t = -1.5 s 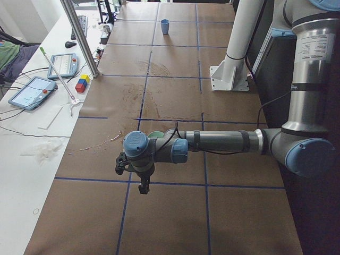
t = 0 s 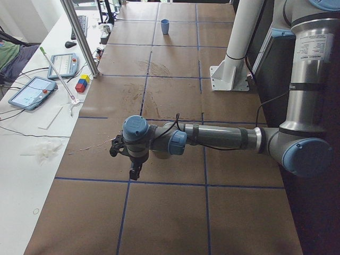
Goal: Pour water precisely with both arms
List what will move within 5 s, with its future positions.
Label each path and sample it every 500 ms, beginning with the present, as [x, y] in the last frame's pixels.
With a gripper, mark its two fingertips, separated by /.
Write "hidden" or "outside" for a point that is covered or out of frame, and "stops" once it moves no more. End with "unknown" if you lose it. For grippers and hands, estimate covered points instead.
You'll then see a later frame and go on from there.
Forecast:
light green bowl: hidden hidden [156, 141] [156, 141] [154, 133] [151, 122] [147, 110] [148, 97] [152, 83] [156, 74] [157, 75]
robot's left gripper: [138, 176]/[145, 159] [144, 164]/[148, 148] [155, 157]/[155, 142] [157, 155]/[157, 144] [157, 150]/[157, 148] [156, 140]/[156, 140] [149, 119]/[149, 118] [148, 99]/[148, 99] [156, 85]/[156, 85] [158, 80]/[158, 79] [159, 80]/[159, 80]

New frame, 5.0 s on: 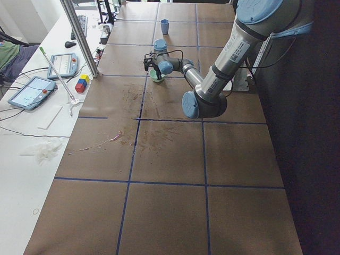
robot's left gripper: [159, 80]/[159, 80] [159, 82]/[159, 78] [159, 83]/[158, 74] [160, 86]/[160, 77] stops
robot's right gripper: outside outside outside [163, 0]/outside [169, 9]/[168, 5] [173, 18]/[172, 13] [172, 23]/[172, 18] [169, 28]/[170, 23] [167, 29]/[168, 24] [165, 29]/[166, 23] [164, 29]/[165, 23]

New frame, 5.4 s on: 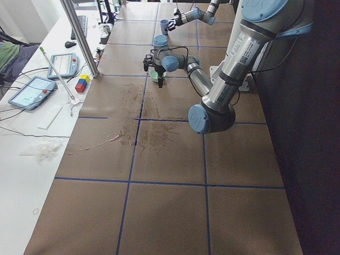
blue cup: [165, 27] [165, 27] [164, 26] [164, 26] [163, 25] [160, 25] [158, 27] [157, 33] [156, 38] [155, 43] [155, 48]
robot's right gripper: [163, 28]/[165, 22] [163, 27]/[164, 21] [161, 26]/[163, 20] [161, 26]/[162, 21] [160, 25]/[161, 19] [158, 24]/[158, 17] [154, 28]/[153, 20] [152, 35]/[151, 26] [153, 43]/[152, 33] [154, 48]/[153, 37] [153, 53]/[152, 42]

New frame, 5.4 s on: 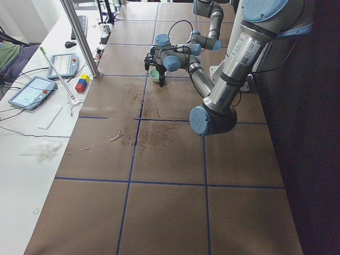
blue cup: [155, 52] [155, 52] [155, 51] [155, 51] [155, 51] [155, 51] [155, 51] [154, 49] [153, 47] [153, 43] [156, 32]
robot's right gripper: [153, 54]/[151, 43] [152, 55]/[150, 45] [151, 55]/[150, 46] [152, 55]/[150, 46] [152, 55]/[150, 46] [152, 55]/[150, 46] [152, 55]/[150, 46] [151, 55]/[150, 45] [151, 57]/[149, 46] [149, 45]/[149, 38] [149, 31]/[151, 25]

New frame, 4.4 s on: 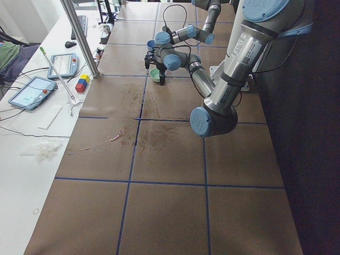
blue cup: [152, 46] [155, 35] [158, 24] [160, 23] [163, 22] stops
robot's right gripper: [149, 49]/[149, 41] [149, 34]/[150, 28] [154, 24]/[156, 19] [157, 23]/[158, 18] [159, 21]/[161, 17] [160, 22]/[161, 17] [160, 22]/[161, 17] [159, 21]/[161, 16] [158, 16]/[160, 11] [157, 11]/[158, 6] [153, 4]/outside

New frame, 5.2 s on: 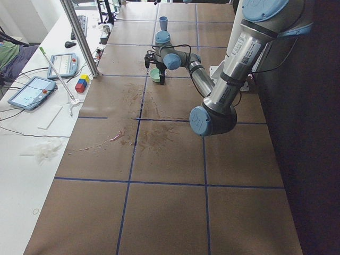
robot's left gripper: [162, 85]/[163, 74] [162, 85]/[162, 74] [163, 83]/[163, 73] [161, 82]/[161, 72] [159, 83]/[157, 73] [160, 84]/[158, 74] [161, 84]/[159, 76] [160, 81]/[160, 79] [160, 80]/[160, 80] [157, 78]/[157, 77] [152, 80]/[152, 80]
robot's right gripper: [154, 1]/outside outside outside outside outside stops

